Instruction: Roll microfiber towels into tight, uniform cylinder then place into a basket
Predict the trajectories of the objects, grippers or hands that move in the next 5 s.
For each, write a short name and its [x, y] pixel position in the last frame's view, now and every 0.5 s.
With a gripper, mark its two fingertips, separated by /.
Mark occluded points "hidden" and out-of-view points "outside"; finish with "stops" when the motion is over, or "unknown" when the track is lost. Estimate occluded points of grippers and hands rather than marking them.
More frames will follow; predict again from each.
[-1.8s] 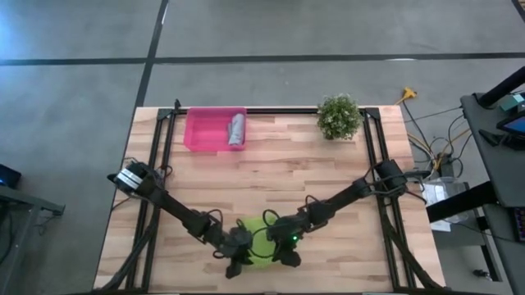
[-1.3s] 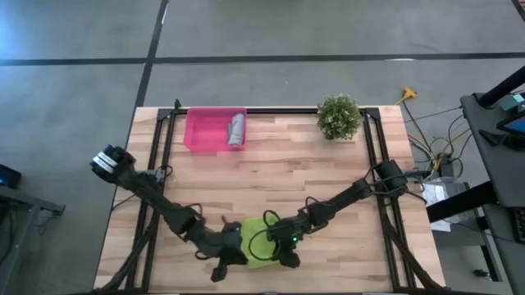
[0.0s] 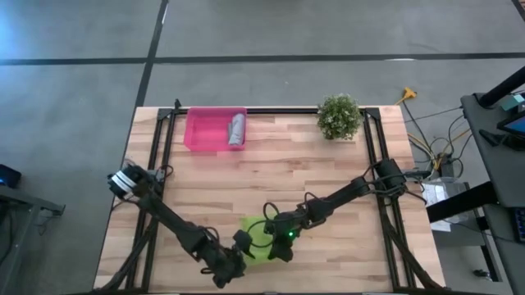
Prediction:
robot's left gripper: [255, 257]/[246, 273] [254, 248]/[248, 265] [253, 249]/[248, 266] [253, 249]/[250, 267] [252, 251]/[249, 269] [251, 256]/[250, 264] [248, 265]/[248, 265] [248, 267]/[248, 267] stops
robot's right gripper: [274, 263]/[274, 263] [274, 263]/[274, 263] [273, 262]/[273, 262] [272, 261]/[272, 261] [271, 260]/[271, 260] [271, 260]/[271, 260] [267, 255]/[268, 254] [267, 261]/[264, 254] [274, 270]/[269, 260] [272, 271]/[266, 261] [269, 267]/[265, 259]

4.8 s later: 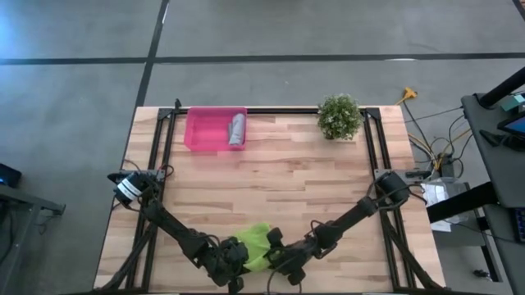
green microfiber towel: [253, 248] [255, 253] [255, 256] [254, 257] [254, 256] [253, 255] [253, 253] [252, 254] [252, 259] stops
robot's left gripper: [251, 270]/[251, 270] [249, 271]/[250, 271] [238, 280]/[237, 289] [245, 270]/[241, 282] [248, 266]/[243, 285] [248, 262]/[243, 283] [246, 259]/[245, 270] [240, 269]/[240, 269] [239, 271]/[239, 272] stops
robot's right gripper: [268, 265]/[263, 256] [267, 263]/[267, 262] [270, 267]/[270, 266] [268, 267]/[268, 267] [266, 266]/[266, 265] [264, 265]/[264, 265] [263, 265]/[263, 264] [263, 265]/[262, 260] [263, 264]/[261, 256] [275, 275]/[269, 265] [269, 276]/[263, 267]

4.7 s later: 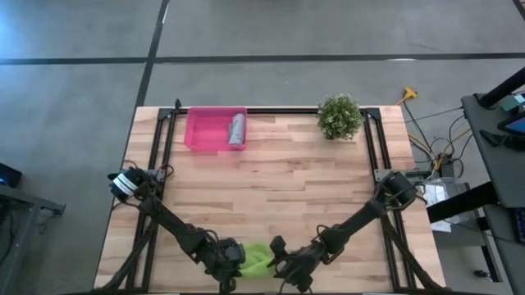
green microfiber towel: [253, 261] [252, 261] [252, 262] [251, 264] [250, 266] [249, 267] [249, 267] [249, 267] [248, 268] stops
robot's left gripper: [241, 273]/[241, 274] [242, 273]/[243, 273] [238, 276]/[238, 277] [235, 275]/[235, 278] [240, 273]/[238, 283] [246, 277]/[242, 287] [244, 272]/[242, 282] [240, 271]/[238, 281] [243, 269]/[239, 286] stops
robot's right gripper: [273, 275]/[268, 267] [262, 273]/[258, 264] [263, 269]/[263, 269] [268, 279]/[268, 279] [268, 276]/[268, 276] [266, 273]/[266, 273] stops

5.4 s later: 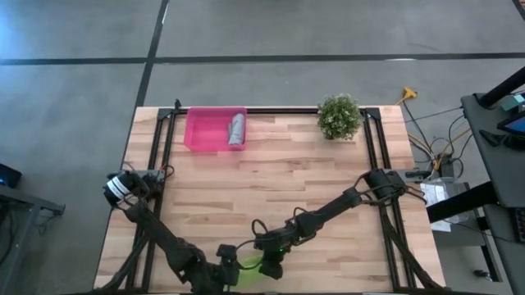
robot's left gripper: [245, 270]/[242, 292] [247, 271]/[245, 293] [246, 271]/[246, 291] [245, 275]/[245, 283] [247, 279]/[247, 280] [245, 283]/[245, 284] stops
robot's right gripper: [263, 271]/[263, 270] [263, 271]/[263, 270] [263, 270]/[263, 269] [262, 270]/[262, 269] [259, 265]/[259, 263] [268, 283]/[264, 272] [269, 284]/[262, 275] [266, 278]/[260, 269] [264, 277]/[260, 271] [271, 277]/[271, 277] [275, 289]/[275, 288]

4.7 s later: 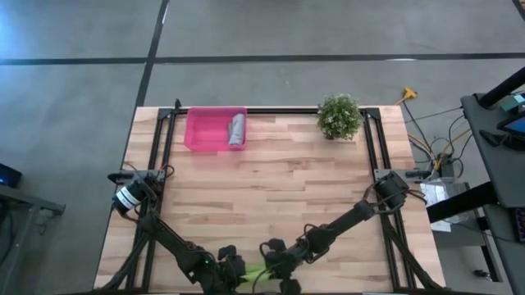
green microfiber towel: [253, 274] [253, 278] [252, 280] [252, 280] [251, 283] [252, 284] [253, 284] stops
robot's left gripper: [244, 279]/[244, 280] [240, 282]/[240, 283] [237, 283]/[237, 285] [237, 286]/[236, 288] [231, 284]/outside [229, 269]/[228, 284] [249, 285]/outside [250, 280]/outside [248, 277]/outside [246, 276]/[247, 281] [248, 284]/[248, 285]

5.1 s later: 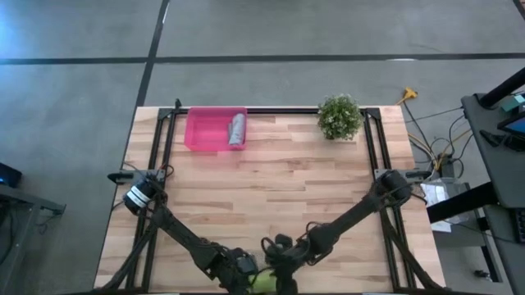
green microfiber towel: [257, 282] [226, 185] [204, 122] [219, 131] [221, 131] [228, 132] [238, 131] [239, 131] [239, 131] [239, 131] [227, 130]
pink plastic basket: [216, 129] [216, 129] [216, 129] [216, 129] [216, 129] [220, 130] [229, 130] [229, 130] [229, 130] [229, 130] [219, 128]
rolled gray towel: [236, 129] [236, 129] [236, 129] [236, 129] [237, 130] [241, 130] [250, 130] [250, 130] [250, 130] [250, 130] [240, 129]
robot's left gripper: [247, 283]/[247, 284] [220, 189]/[220, 189] [200, 131]/[200, 131] [219, 130]/[220, 130] [219, 128]/[221, 128] [225, 141]/[226, 141] [234, 134]/[243, 136] [229, 125]/[243, 128] [213, 115]/[225, 120] [204, 128]/[213, 134] [206, 135]/[215, 141]
robot's right gripper: [270, 275]/[270, 270] [279, 223]/[281, 215] [280, 207]/[283, 202] [276, 192]/[280, 188] [289, 188]/[293, 183] [298, 188]/[301, 183] [297, 188]/[301, 183] [297, 184]/[301, 180] [273, 159]/[273, 159] [262, 142]/[262, 142] [248, 140]/[248, 140]

